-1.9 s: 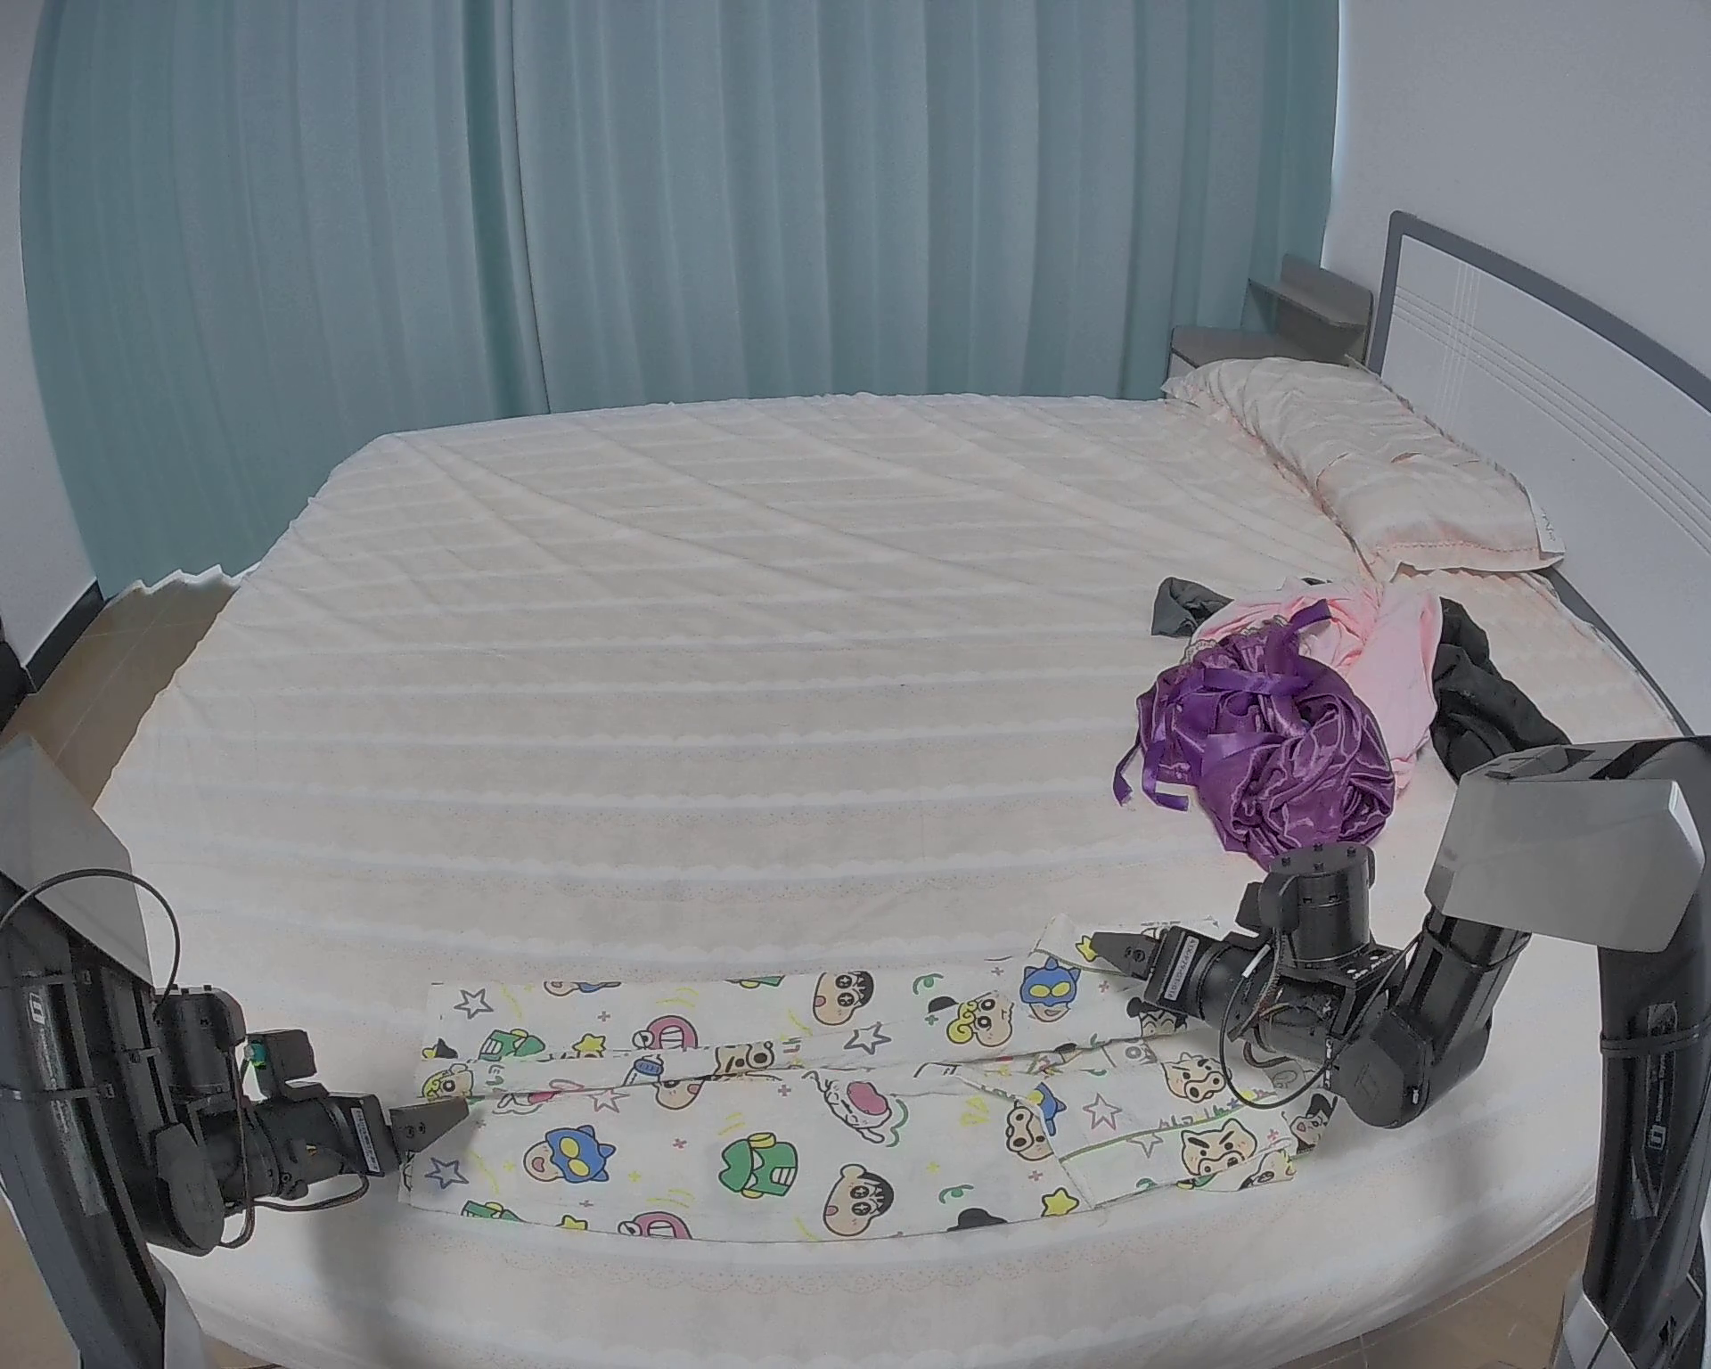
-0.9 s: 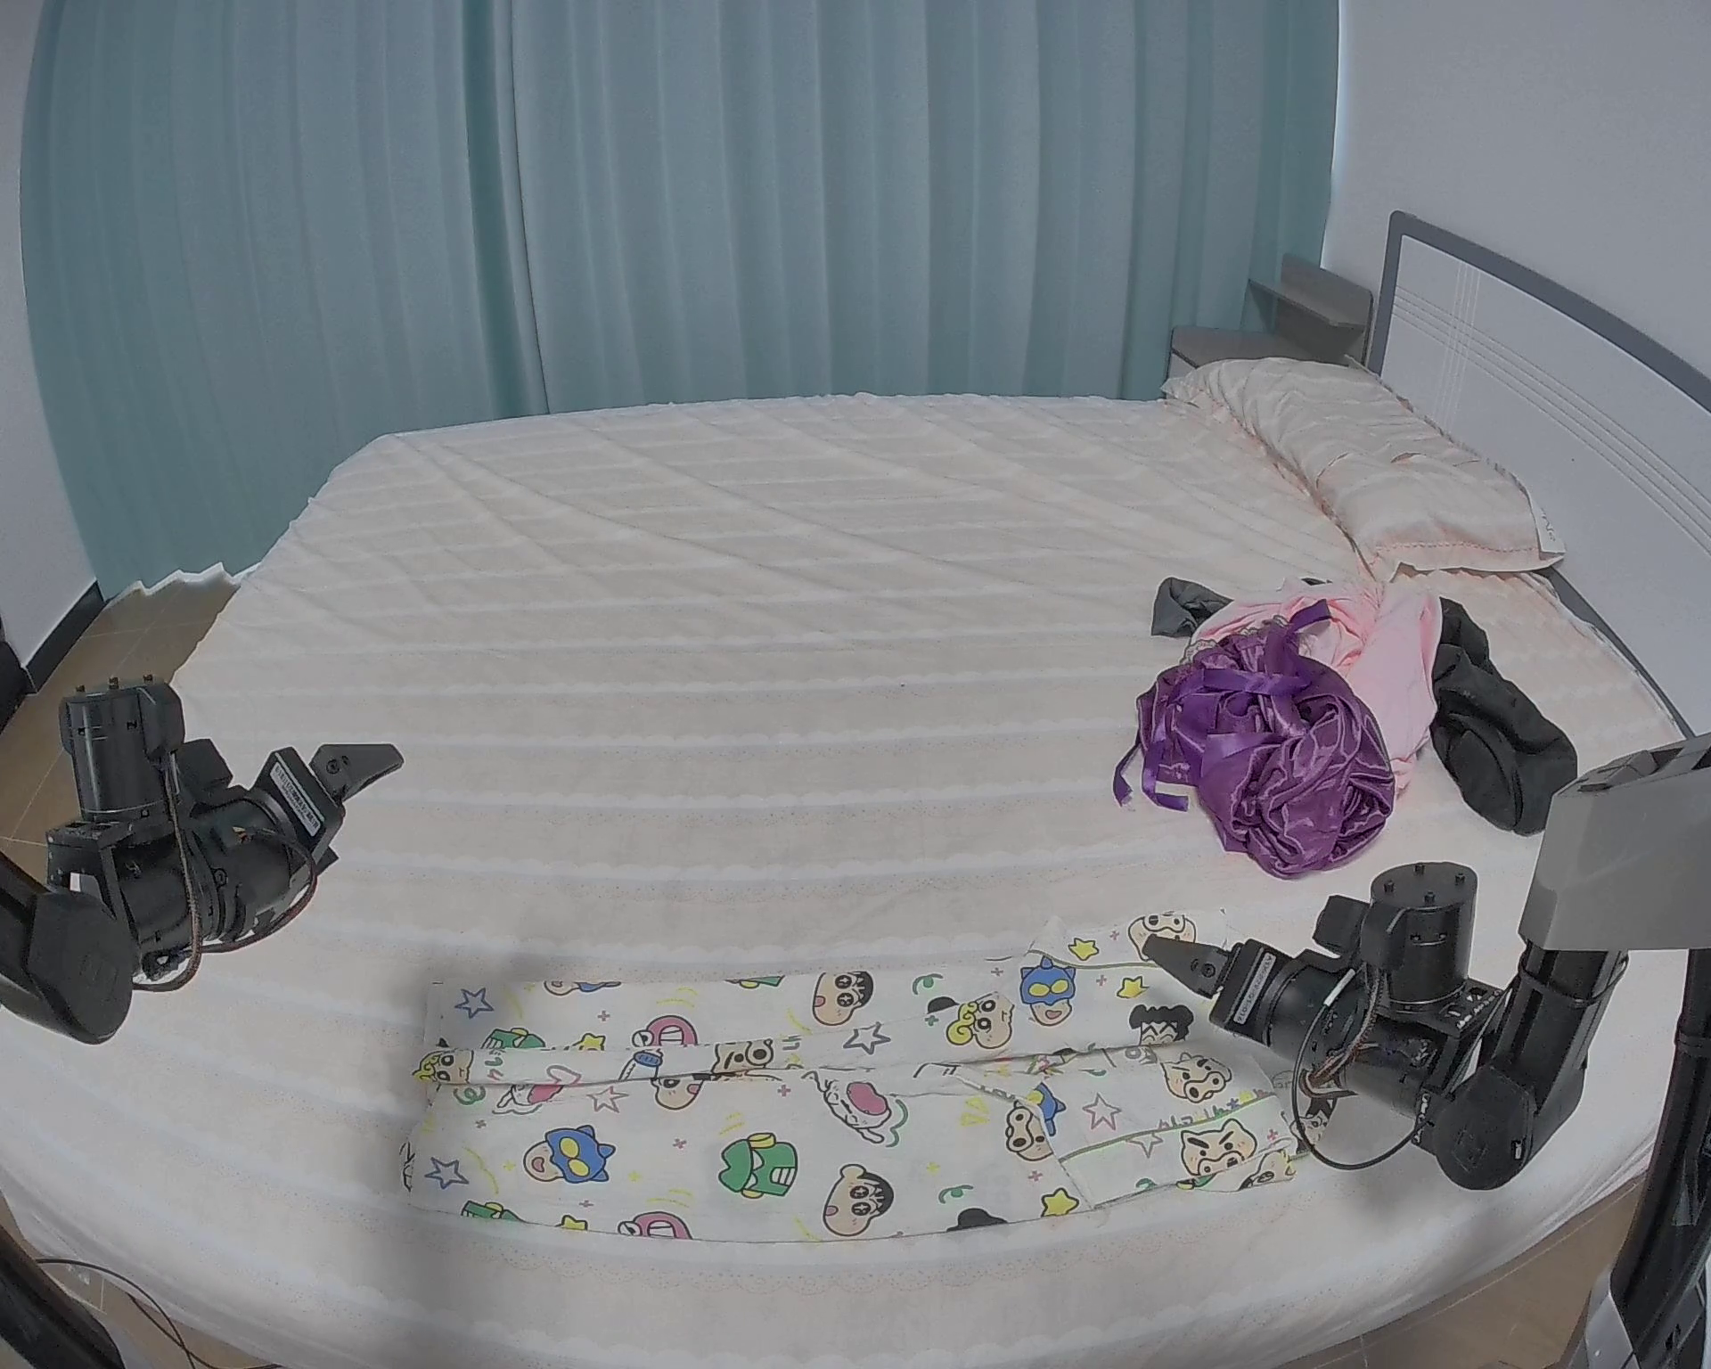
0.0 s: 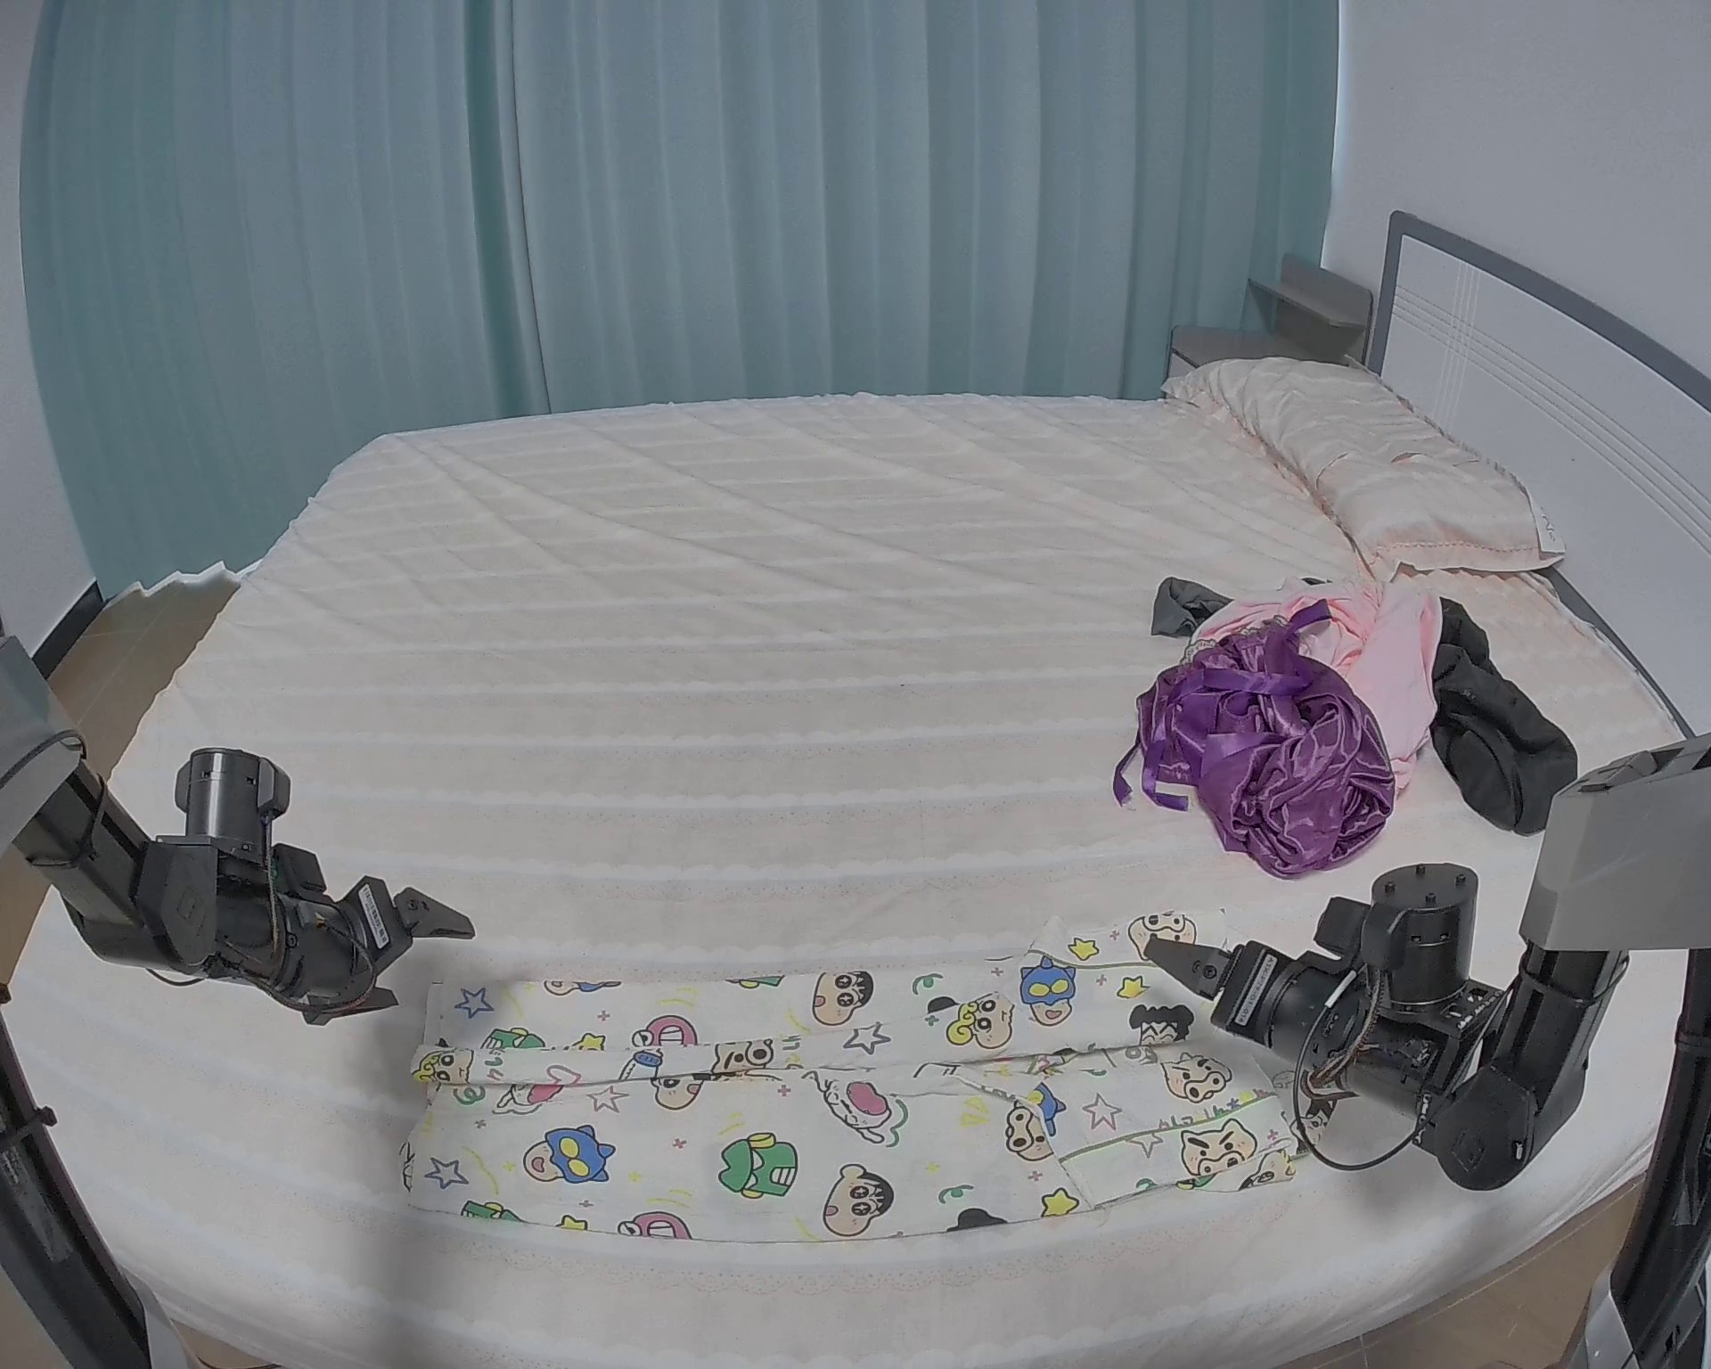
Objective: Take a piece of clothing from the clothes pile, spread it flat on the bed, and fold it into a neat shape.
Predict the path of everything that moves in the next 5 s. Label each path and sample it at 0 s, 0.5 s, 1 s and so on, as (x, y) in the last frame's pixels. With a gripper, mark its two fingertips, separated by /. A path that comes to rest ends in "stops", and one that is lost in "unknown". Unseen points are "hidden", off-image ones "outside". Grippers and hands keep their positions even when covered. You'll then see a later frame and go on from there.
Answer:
robot's left gripper: (391, 996)/(467, 930) (407, 1010)/(481, 946) (421, 1025)/(500, 969) (453, 994)/(458, 990) (445, 952)/(450, 948) (435, 938)/(438, 933) (417, 977)/(464, 926) (390, 966)/(457, 882) (408, 954)/(475, 862) (436, 986)/(512, 899) (475, 982)/(550, 891)
robot's right gripper: (1154, 944)/(1239, 983) (1151, 950)/(1236, 988) (1151, 950)/(1236, 988) (1149, 951)/(1234, 989) (1149, 954)/(1234, 992) (1148, 955)/(1233, 992) (1150, 955)/(1235, 992) (1158, 988)/(1246, 1024) (1128, 975)/(1211, 1022) (1180, 999)/(1185, 1001) (1195, 998)/(1200, 1001)

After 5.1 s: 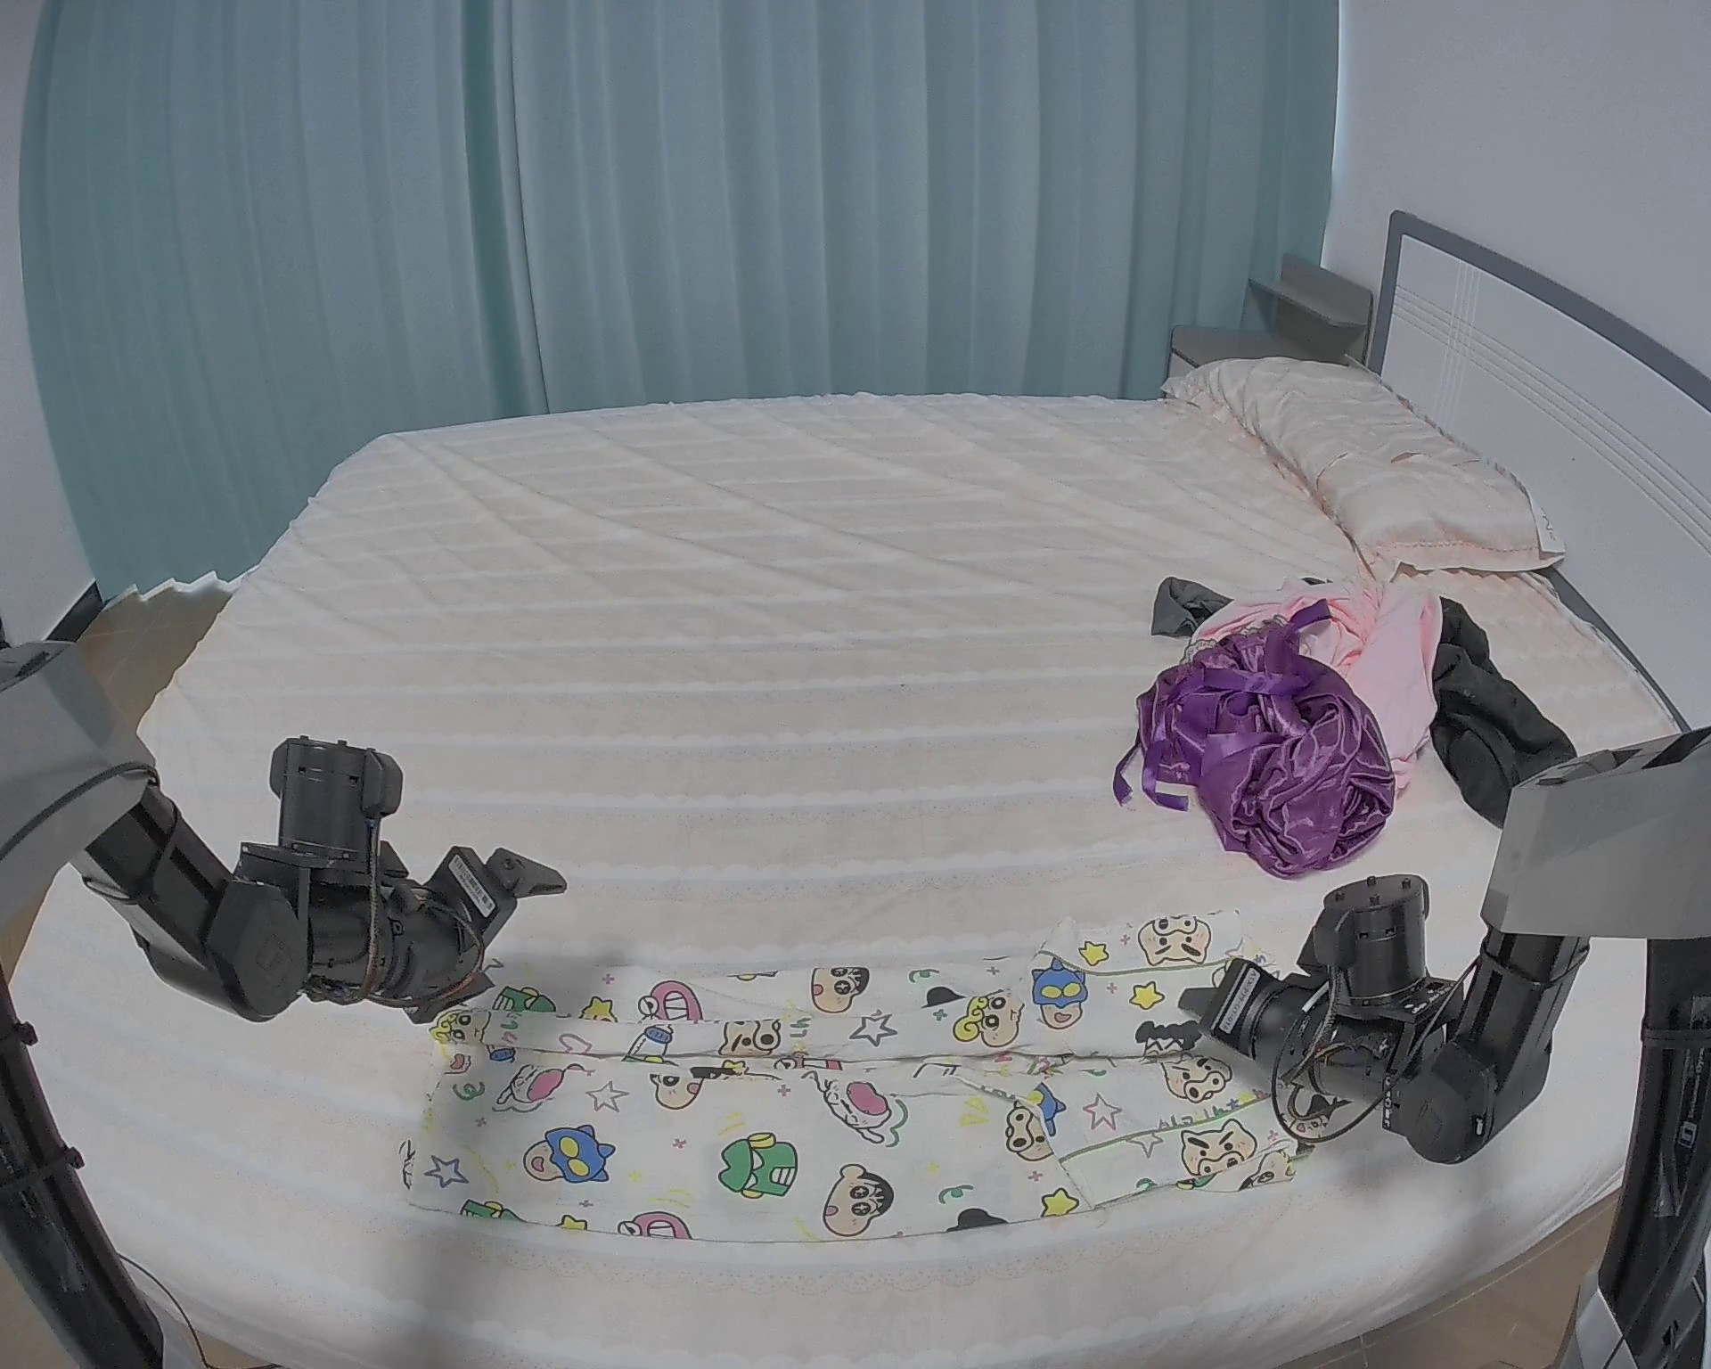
robot's left gripper: (486, 979)/(559, 886) (518, 1000)/(589, 906) (516, 1046)/(597, 963) (484, 1060)/(574, 979) (363, 1023)/(462, 975) (376, 1033)/(469, 998) (437, 1073)/(534, 1053) (445, 1075)/(543, 1055) (435, 1054)/(529, 1025) (445, 1054)/(539, 1020) (490, 1070)/(533, 1057)
robot's right gripper: (1188, 995)/(1206, 1007) (1148, 974)/(1231, 1025) (1144, 975)/(1227, 1026) (1146, 970)/(1229, 1021) (1157, 957)/(1240, 1010) stops

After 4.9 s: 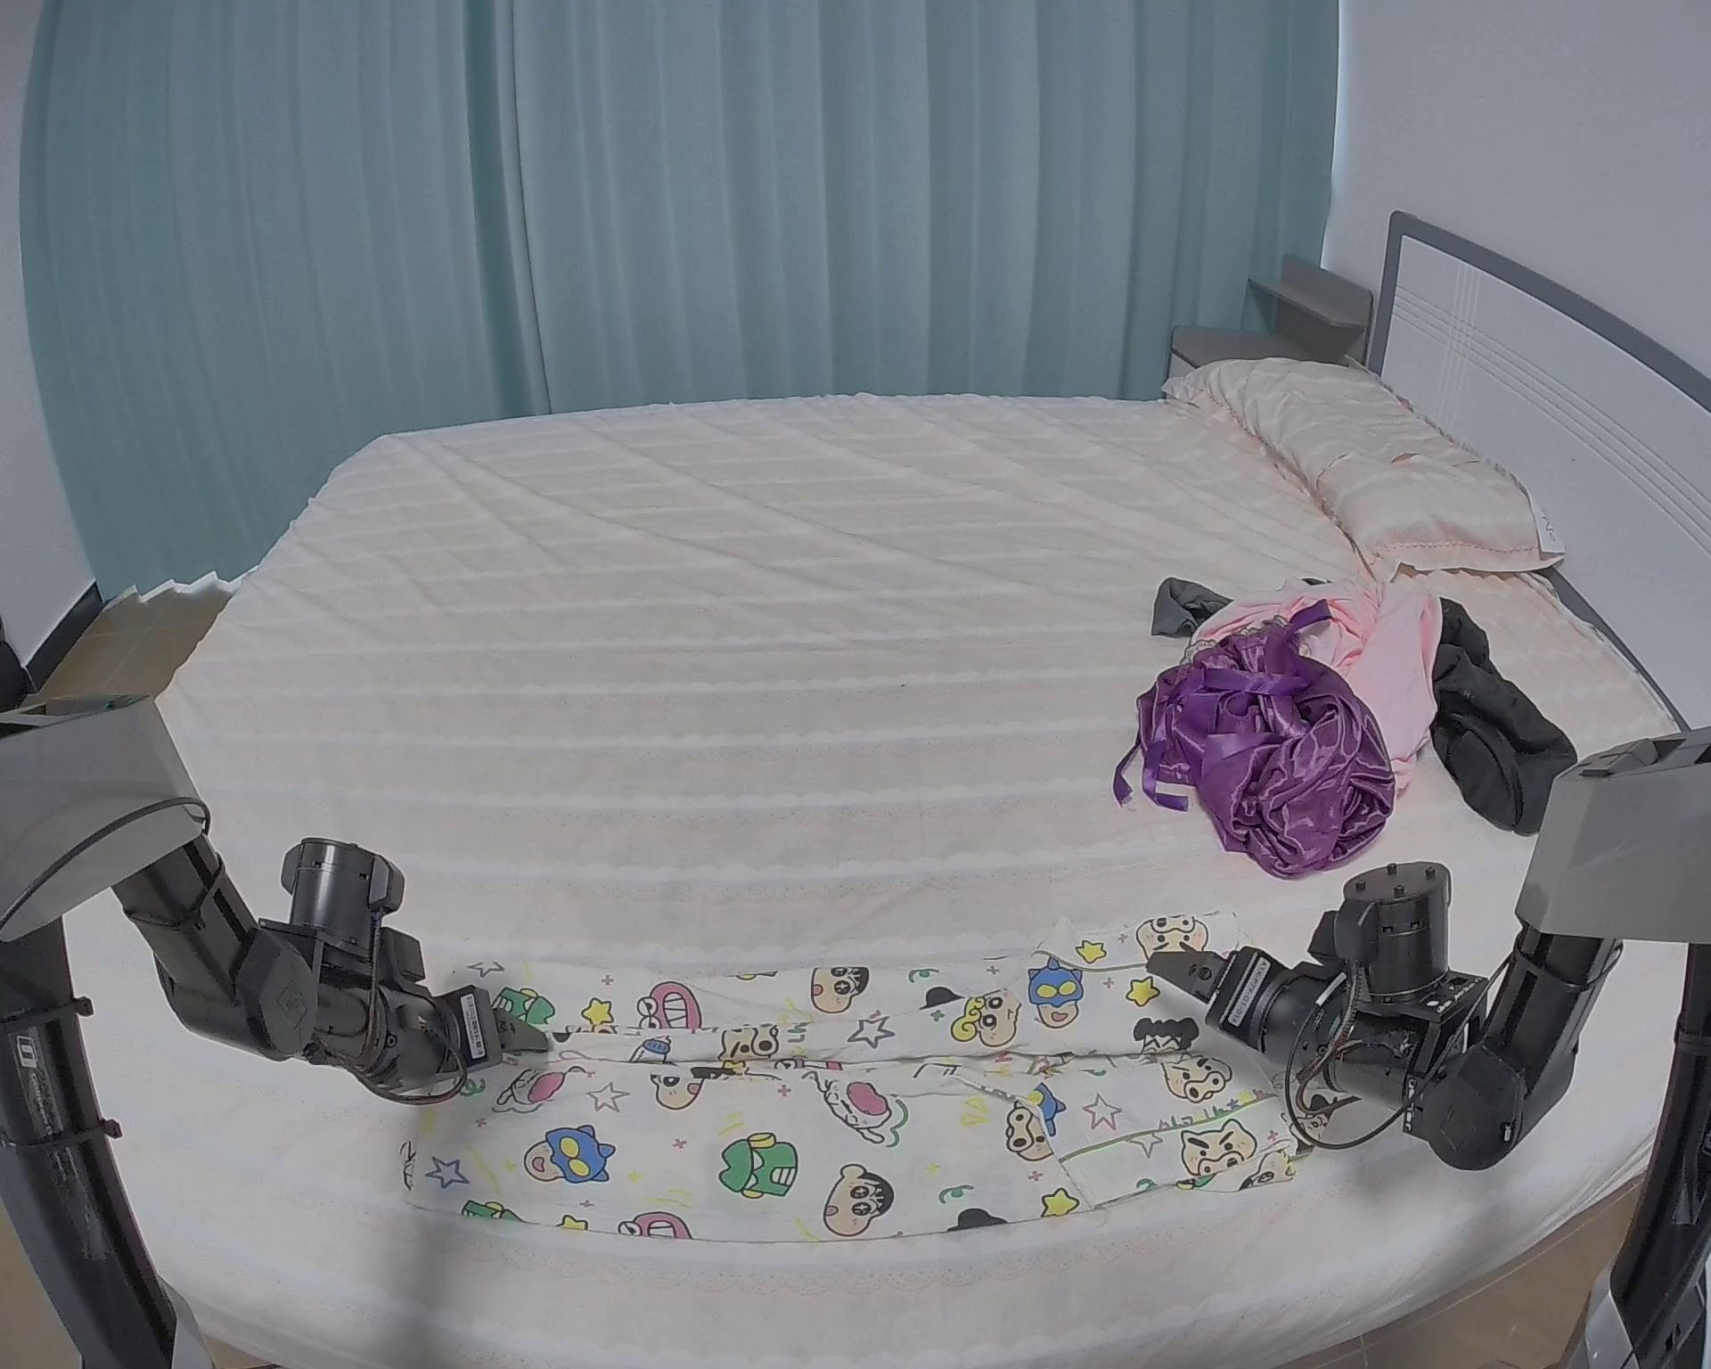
white cartoon-print garment: (866, 1086) (861, 1086) (810, 1080) (712, 1071) (666, 1062) (711, 1064) (770, 1062) (829, 1061) (888, 1059) stops
robot's left gripper: (473, 1073)/(551, 1049) (490, 1045)/(498, 1042) (425, 1016)/(432, 1013) (337, 994)/(344, 990) (279, 952)/(286, 949) (418, 922)/(428, 918) (667, 885)/(680, 880) (844, 876)/(858, 873) (946, 845)/(960, 841) (879, 870)/(1052, 817) (786, 898)/(944, 829)
robot's right gripper: (1156, 960)/(1240, 1012) (1161, 954)/(1244, 1007) (1167, 941)/(1249, 996) (1177, 934)/(1258, 990) (1186, 927)/(1266, 984) stops

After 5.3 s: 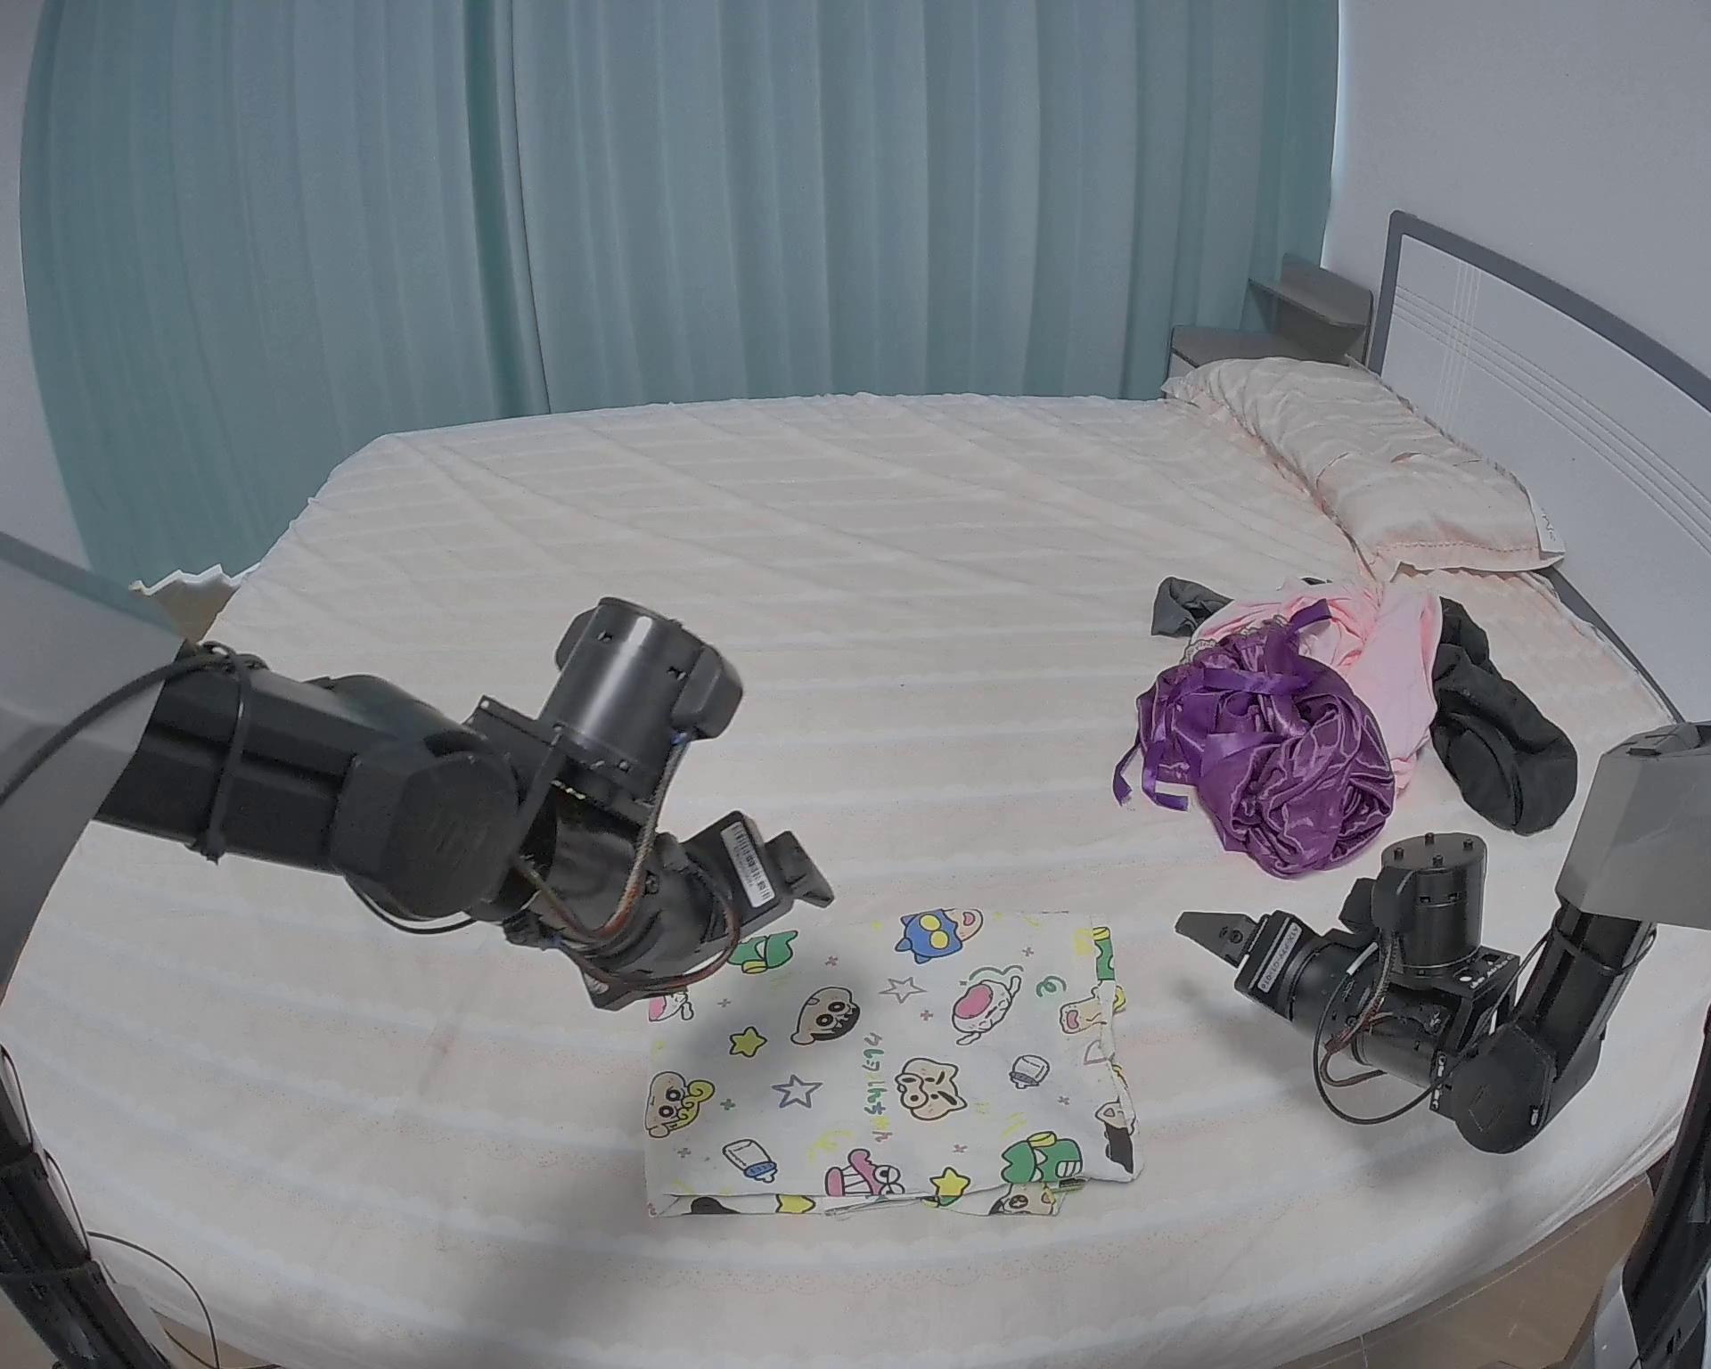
white cartoon-print garment: (893, 1062) (891, 1035) (903, 1021) (924, 1017) (942, 1014) (946, 1017) stops
robot's left gripper: (682, 978)/(822, 898) (559, 1096)/(667, 1006) (536, 1101)/(614, 986) (537, 1096)/(600, 970) (541, 1096)/(603, 970) (542, 1099)/(605, 975) (545, 1103)/(607, 980) (547, 1107)/(610, 984) (551, 1123)/(617, 1001) (558, 1134)/(627, 1014) (559, 1134)/(628, 1014)
robot's right gripper: (1185, 921)/(1266, 978) (1165, 945)/(1249, 998) (1107, 1024)/(1195, 1065) (1101, 1044)/(1190, 1082) (1099, 1058)/(1188, 1094) (1153, 1084)/(1157, 1086) (1186, 1100)/(1191, 1101) (1151, 1038)/(1243, 1063) (1111, 861)/(1198, 909) (1058, 848)/(1144, 896) (1075, 863)/(1121, 889)

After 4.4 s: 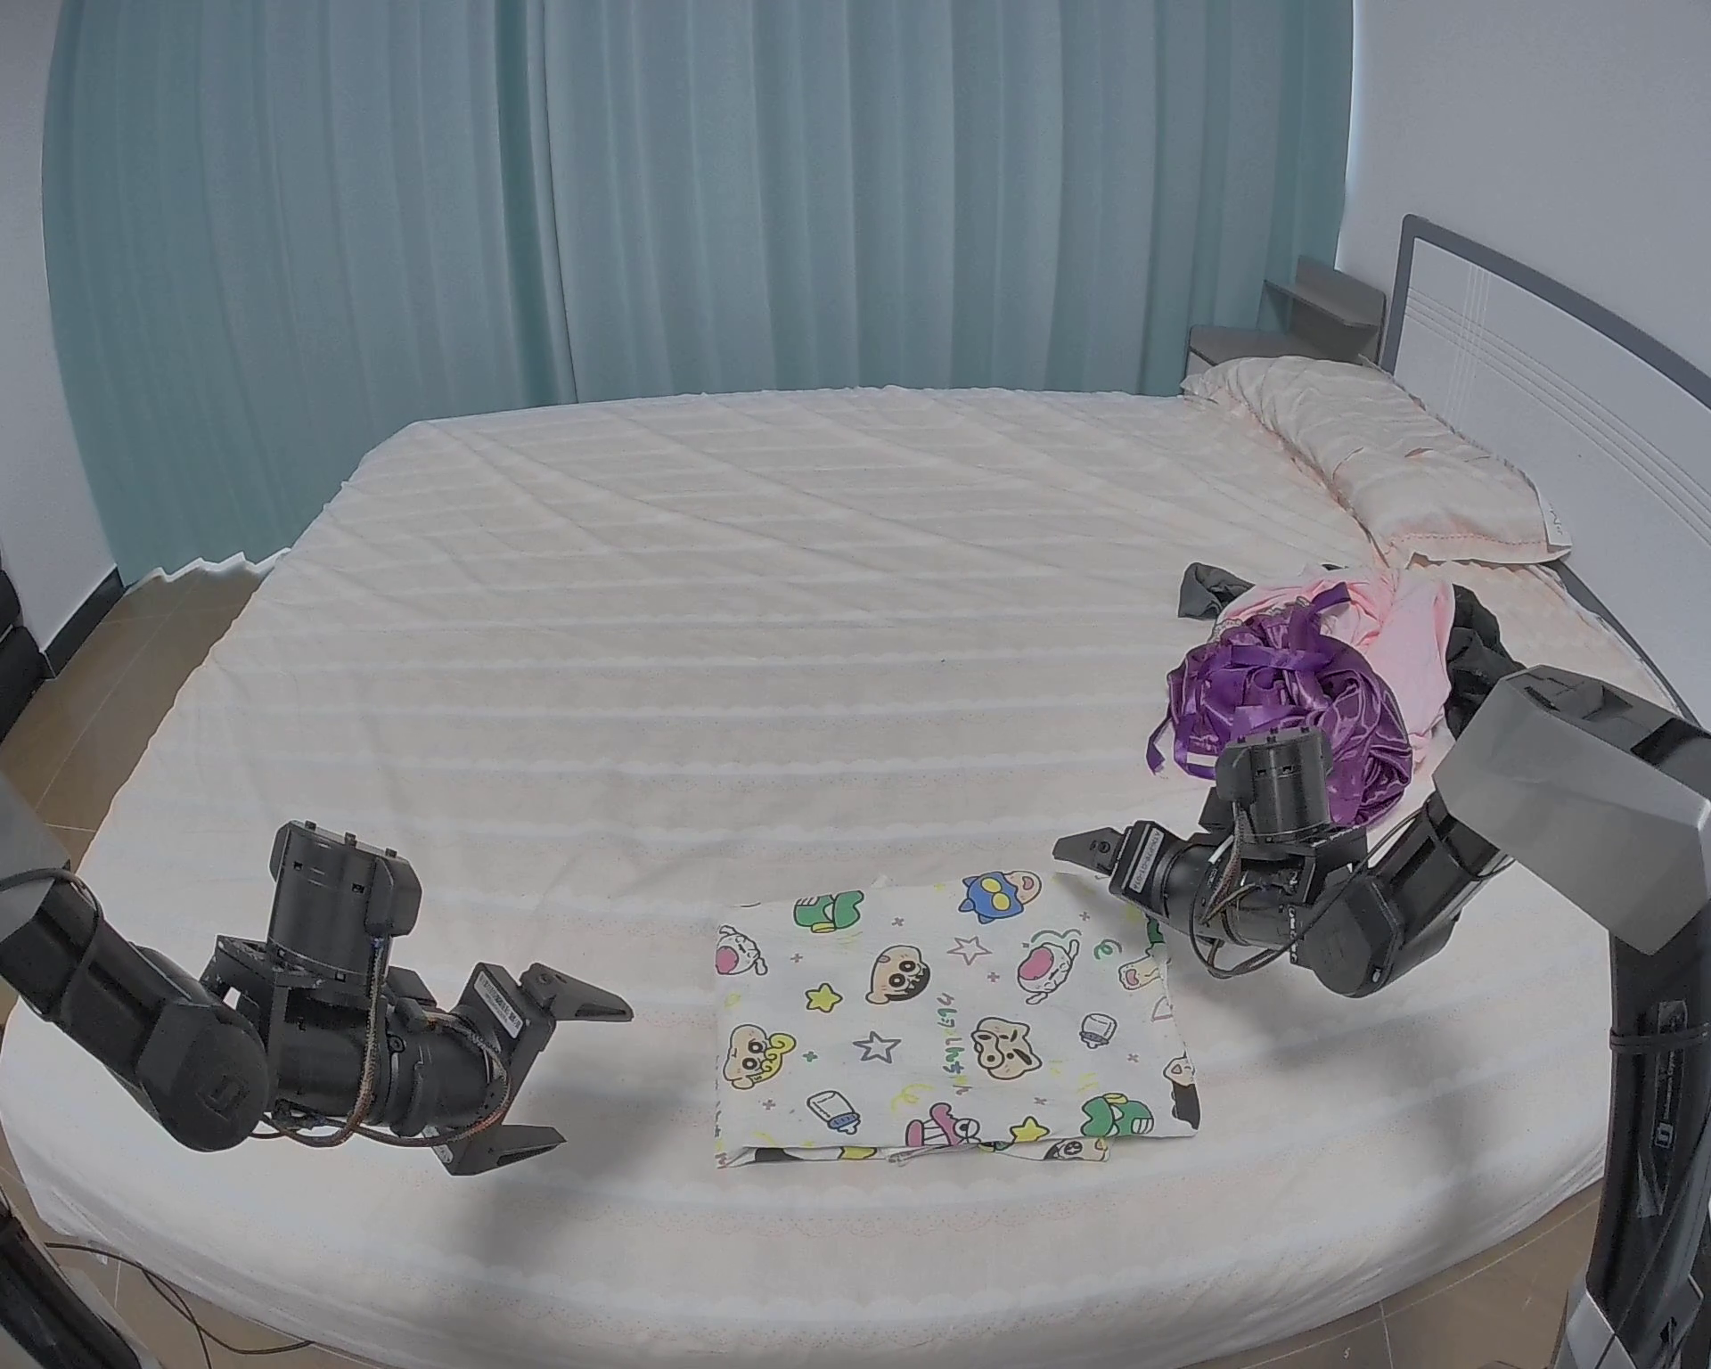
white cartoon-print garment: (954, 1021) (954, 1020) (954, 1019) (956, 1019) (959, 1019) (960, 1019) (961, 1023) (962, 1045) (939, 1058) (909, 1064) (909, 1064)
robot's left gripper: (557, 1134)/(626, 1013) (559, 1134)/(628, 1014) (562, 1136)/(631, 1016) (562, 1136)/(631, 1017) (562, 1136)/(631, 1017) (562, 1137)/(631, 1018) (563, 1131)/(631, 1010) (561, 1129)/(629, 1009) (575, 1143)/(646, 1026) (584, 1119)/(659, 1003) (607, 1054)/(710, 989)
robot's right gripper: (1063, 847)/(1149, 896) (1060, 853)/(1134, 894) (1106, 874)/(1110, 877) (1130, 863)/(1134, 866) (1138, 863)/(1143, 866) (1125, 855)/(1166, 882) (1146, 890)/(1226, 952) (1156, 910)/(1235, 974) (1155, 935)/(1239, 990) (1108, 975)/(1196, 1022) (1067, 991)/(1155, 1026)

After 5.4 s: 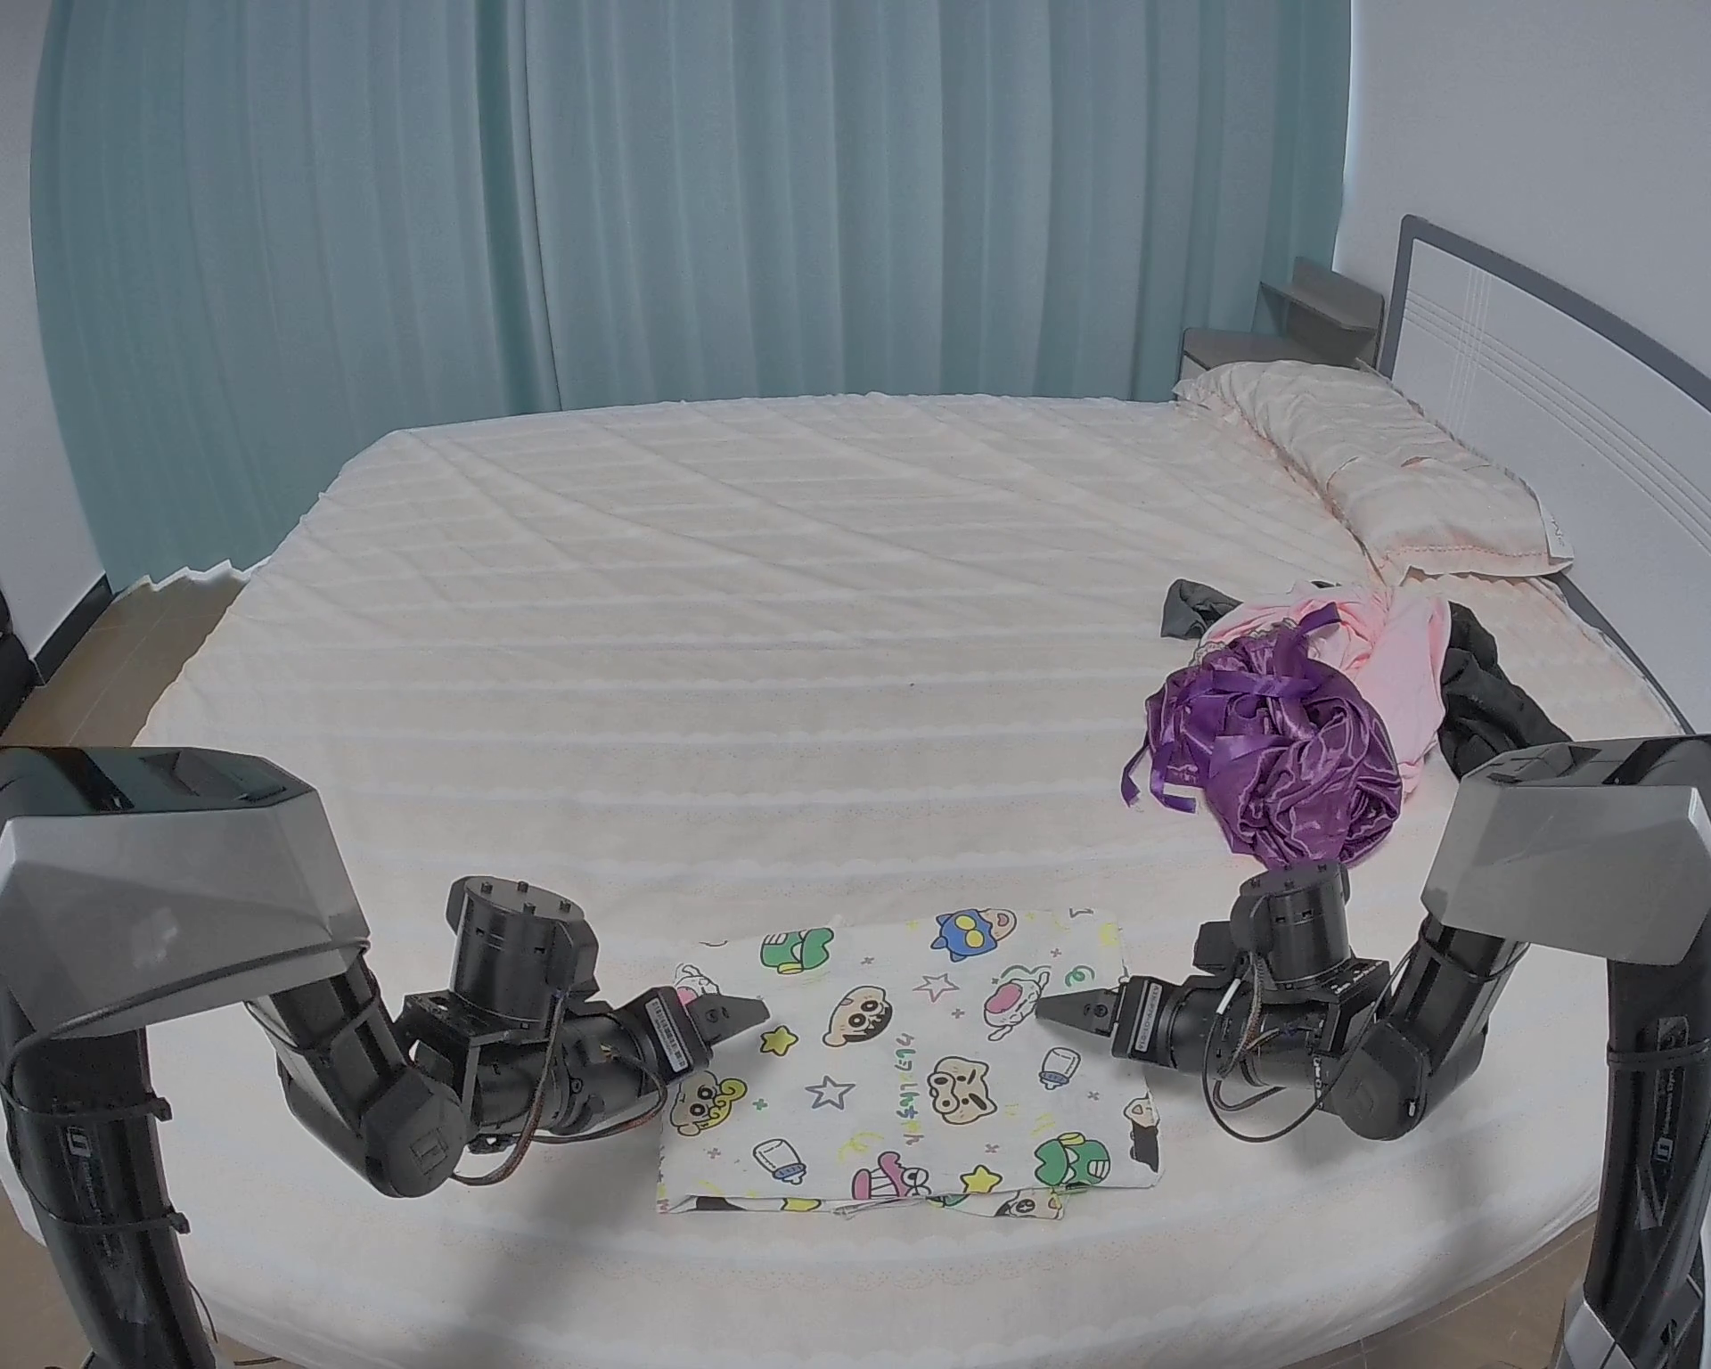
robot's left gripper: (657, 1065)/(758, 1010) (694, 1074)/(770, 1035) (728, 1059)/(738, 1053) (730, 1038)/(740, 1030) (728, 1035)/(737, 1027) (735, 1032)/(746, 1023) (739, 1033)/(749, 1025) (714, 1071)/(739, 1051) (564, 1083)/(657, 1016) (610, 1057)/(681, 964) (641, 1043)/(718, 956)
robot's right gripper: (1044, 1004)/(1133, 1030) (1026, 1019)/(1104, 1038) (1062, 1022)/(1068, 1024) (1065, 1013)/(1071, 1016) (1077, 1007)/(1083, 1010) (1086, 999)/(1092, 1002) (1093, 995)/(1099, 998) (1090, 1002)/(1109, 1011) (1108, 1065)/(1188, 1074) (1104, 1115)/(1181, 1114) (1098, 1113)/(1174, 1112)

